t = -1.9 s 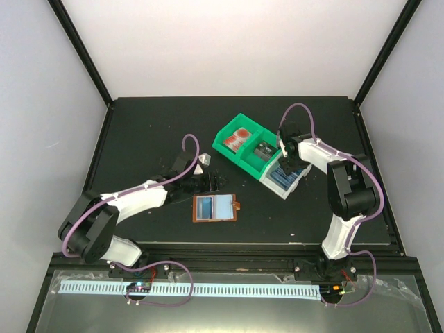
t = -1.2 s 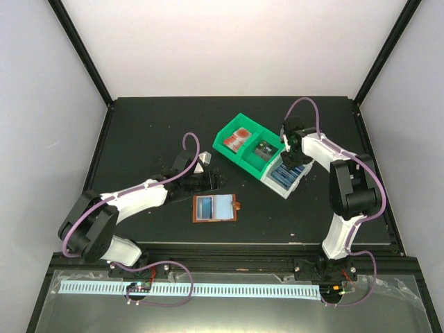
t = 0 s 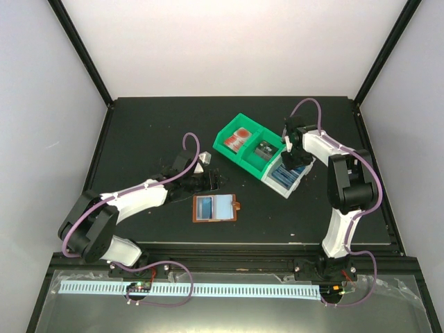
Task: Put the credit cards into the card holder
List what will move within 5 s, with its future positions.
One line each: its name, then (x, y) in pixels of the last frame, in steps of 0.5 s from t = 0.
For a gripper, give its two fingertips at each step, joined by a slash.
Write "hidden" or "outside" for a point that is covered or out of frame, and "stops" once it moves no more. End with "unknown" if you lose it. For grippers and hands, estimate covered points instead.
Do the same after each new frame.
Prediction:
blue credit card: (290, 172) (291, 171) (291, 170) (292, 169) (285, 153) (259, 163) (218, 198) (210, 202) (208, 206) stops
left gripper: (228, 178)/(228, 182) (228, 179)/(228, 182) (228, 179)/(228, 182) (228, 179)/(228, 182) (226, 180)/(226, 183) (222, 189)/(221, 193) (215, 205)/(215, 209) (211, 207)/(211, 210) (209, 210)/(209, 213) stops
right gripper: (289, 170)/(297, 167) (290, 168)/(298, 166) (291, 167)/(298, 165) (290, 166)/(297, 164) (282, 156)/(286, 157) (258, 166)/(259, 169) (220, 197)/(220, 200) (215, 204)/(215, 206) (221, 213)/(222, 215) (226, 222)/(229, 223) (228, 225)/(231, 226)

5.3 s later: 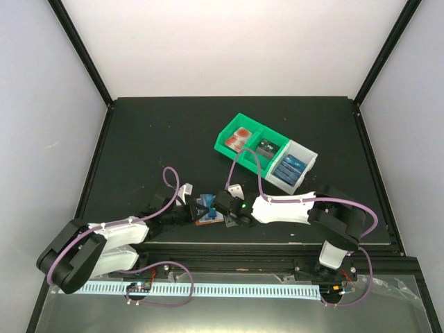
blue credit card: (208, 206) (208, 206) (209, 207) (210, 208) (212, 208) (215, 208) (217, 208) (217, 209) (216, 210) hidden hidden
left gripper: (210, 208)/(210, 211) (210, 208)/(210, 211) (213, 209)/(213, 212) (215, 210)/(215, 213) (217, 210)/(217, 213) (221, 209)/(221, 212) (224, 208)/(224, 211) (223, 207)/(223, 211) (206, 206)/(206, 210) (199, 213)/(199, 216) (198, 213)/(198, 217)
right gripper: (227, 225)/(230, 226) (226, 225)/(230, 226) (226, 225)/(230, 226) (226, 225)/(230, 226) (227, 225)/(231, 225) (228, 221)/(231, 222) (229, 219)/(232, 221) (231, 218)/(233, 220) (212, 211)/(216, 212) (203, 218)/(207, 219) (209, 218)/(213, 219)

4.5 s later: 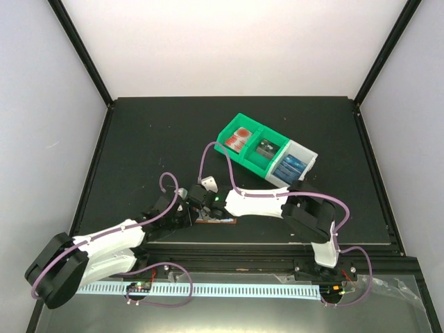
brown leather card holder: (216, 210) (219, 210) (222, 210) (222, 210) (221, 210) (217, 209) (208, 210) (200, 212) stops
left gripper: (199, 213)/(199, 216) (198, 213)/(198, 217) (199, 213)/(199, 216) (207, 208)/(207, 212) (210, 209)/(210, 212) (208, 208)/(209, 211) (198, 207)/(199, 210) (188, 206)/(189, 209) (180, 204)/(181, 207) (185, 205)/(185, 209) (185, 212)/(185, 216)
right gripper: (203, 218)/(207, 219) (209, 218)/(213, 219) (216, 218)/(220, 219) (228, 217)/(231, 219) (227, 215)/(230, 216) (221, 211)/(224, 212) (205, 207)/(208, 209) (189, 203)/(191, 206) (189, 202)/(191, 205) (230, 202)/(232, 206) (221, 206)/(222, 210)

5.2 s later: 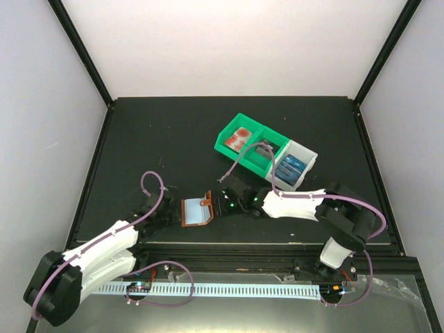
brown leather card holder: (197, 210) (199, 211) (210, 205) (224, 197) hidden hidden (235, 209) (231, 212) (231, 212) (229, 213) (224, 216)
left gripper: (185, 213)/(185, 216) (189, 211)/(189, 214) (191, 208)/(191, 212) (192, 206)/(192, 209) (192, 202)/(192, 205) (188, 196)/(189, 199) (190, 194)/(191, 198) (200, 199)/(201, 203) (210, 205)/(210, 208) (210, 207)/(210, 210) (213, 210)/(213, 214)
right gripper: (212, 205)/(213, 208) (203, 207)/(204, 211) (208, 204)/(209, 209) (219, 199)/(221, 206) (233, 199)/(235, 206) (228, 214)/(231, 217) (227, 218)/(231, 219) (231, 212)/(235, 213) (232, 214)/(236, 215) (230, 214)/(234, 215) (228, 217)/(231, 218)

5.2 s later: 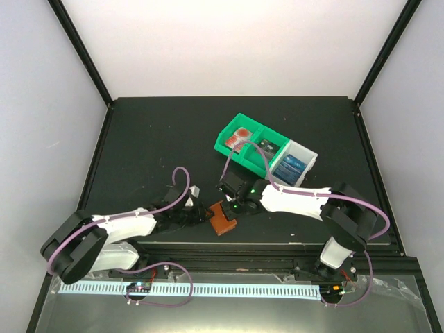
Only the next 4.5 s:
left gripper: (214, 212)/(214, 215) (215, 211)/(215, 214) (215, 210)/(215, 214) (215, 210)/(215, 214) (214, 210)/(214, 214) (214, 210)/(214, 213) (213, 210)/(213, 213) (209, 200)/(209, 204) (185, 180)/(185, 186) (148, 176)/(152, 184)
right gripper: (227, 219)/(230, 220) (227, 221)/(230, 222) (228, 222)/(231, 223) (227, 222)/(230, 223) (226, 222)/(229, 223) (224, 221)/(227, 222) (221, 220)/(224, 221) (230, 209)/(233, 211) (272, 186)/(275, 193) (322, 175)/(321, 184)

